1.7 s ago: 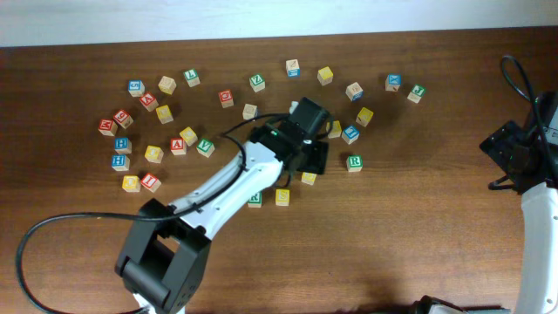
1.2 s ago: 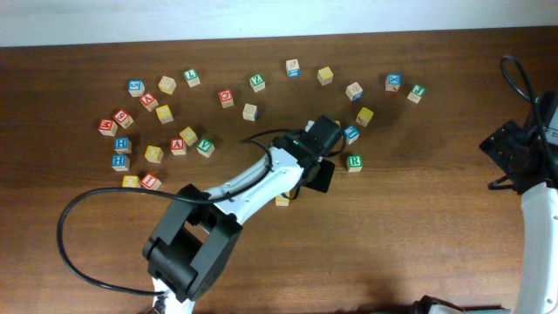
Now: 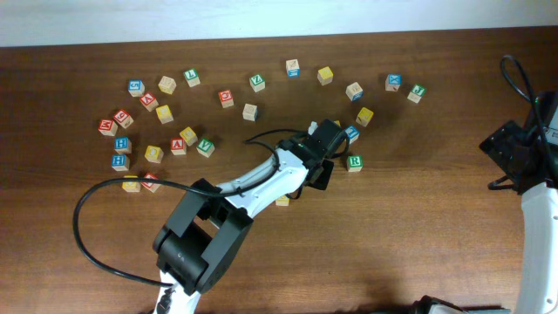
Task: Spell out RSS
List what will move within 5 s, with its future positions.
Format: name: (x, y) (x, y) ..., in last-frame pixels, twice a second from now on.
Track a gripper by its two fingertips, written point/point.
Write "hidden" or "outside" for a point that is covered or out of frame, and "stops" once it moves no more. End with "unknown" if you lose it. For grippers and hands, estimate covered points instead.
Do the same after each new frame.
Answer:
robot's left gripper: (304, 169)/(319, 174) (304, 173)/(314, 176) (308, 183)/(315, 185) (298, 200)/(305, 201) (297, 201)/(312, 202) (299, 203)/(310, 203) (297, 204)/(314, 203) (301, 191)/(320, 190) (234, 136)/(278, 127) (145, 138)/(188, 122) (167, 170)/(207, 161)

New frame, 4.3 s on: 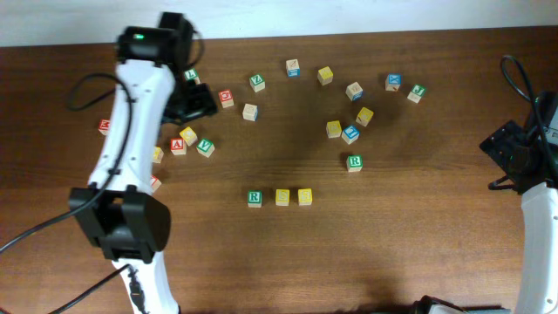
green R block: (255, 199) (255, 199) (255, 199) (255, 199) (255, 199) (255, 199) (255, 199) (255, 199) (260, 199) (269, 198) (269, 198)
robot's left gripper: (164, 133)/(207, 117) (156, 153)/(200, 142) (183, 175)/(215, 170) (208, 174)/(225, 171) (203, 175)/(203, 175) (217, 198)/(217, 198) (234, 198)/(234, 198) (244, 202)/(244, 202) (250, 201)/(250, 201) (258, 200)/(258, 200) (258, 201)/(258, 201)
robot's right gripper: (501, 145)/(539, 183) (505, 137)/(542, 175) (447, 139)/(479, 172) (359, 167)/(392, 178) (339, 188)/(345, 189) (329, 184)/(332, 184) (326, 196)/(326, 196) (317, 195)/(317, 195) (312, 198)/(312, 198) (307, 197)/(307, 197) (303, 197)/(303, 197)

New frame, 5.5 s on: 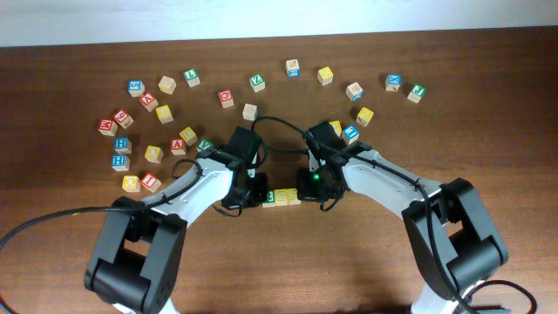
robot's left gripper: (258, 201)/(258, 201) (253, 204)/(253, 204) (199, 200)/(199, 200) (198, 200)/(198, 200) (198, 199)/(198, 199) (198, 199)/(198, 199) (198, 199)/(198, 199) (198, 199)/(198, 199) (223, 203)/(223, 203) (247, 201)/(247, 201) (258, 204)/(258, 204)
robot's right gripper: (302, 196)/(303, 196) (308, 208)/(308, 208) (308, 213)/(308, 213) (299, 214)/(299, 214) (297, 209)/(297, 209) (296, 208)/(296, 208) (295, 208)/(295, 208) (295, 210)/(295, 210) (313, 199)/(313, 199) (313, 193)/(314, 193) (303, 198)/(303, 198)

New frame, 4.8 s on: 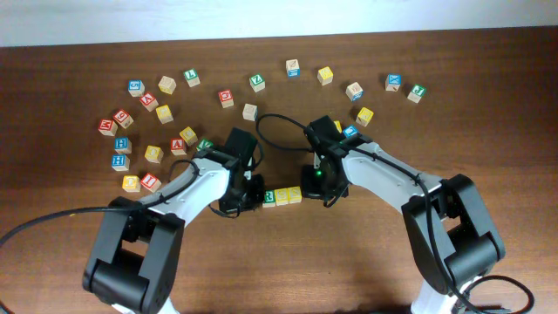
robot's left gripper: (255, 205)/(255, 205) (258, 203)/(258, 203) (257, 203)/(257, 203) (256, 201)/(256, 201) (255, 201)/(257, 201) (251, 203)/(256, 203) (247, 202)/(258, 202) (242, 207)/(251, 206) (203, 192)/(228, 187) (185, 190)/(229, 182) (185, 190)/(229, 182)
robot's right gripper: (310, 195)/(310, 195) (302, 198)/(302, 198) (302, 201)/(302, 201) (302, 199)/(302, 199) (302, 199)/(302, 199) (302, 199)/(303, 199) (303, 200)/(305, 200) (310, 199)/(313, 199) (335, 182)/(348, 184) (373, 219)/(422, 222) (383, 229)/(431, 232)

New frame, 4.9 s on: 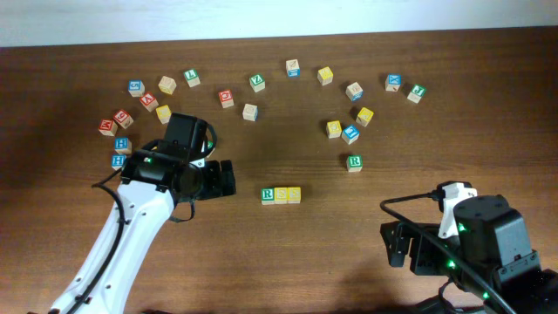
robot's right gripper: (383, 229)/(431, 232) (382, 220)/(430, 223) (389, 201)/(434, 198) (379, 201)/(422, 188) (378, 198)/(423, 182) (381, 192)/(427, 179) (382, 192)/(426, 183) (383, 193)/(427, 185) (384, 192)/(427, 185) (376, 201)/(417, 196) (380, 195)/(422, 189)

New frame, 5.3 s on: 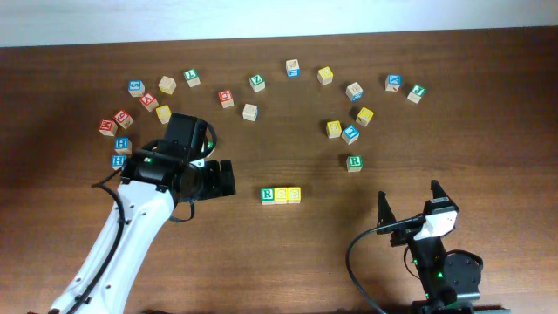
robot's left gripper: (185, 190)/(228, 182) (185, 190)/(228, 182) (185, 190)/(228, 182) (185, 190)/(228, 182) (185, 190)/(228, 182) (185, 190)/(228, 182) (185, 190)/(228, 182) (175, 174)/(221, 168) (149, 185)/(197, 185) (149, 200)/(197, 204) (145, 199)/(195, 203)

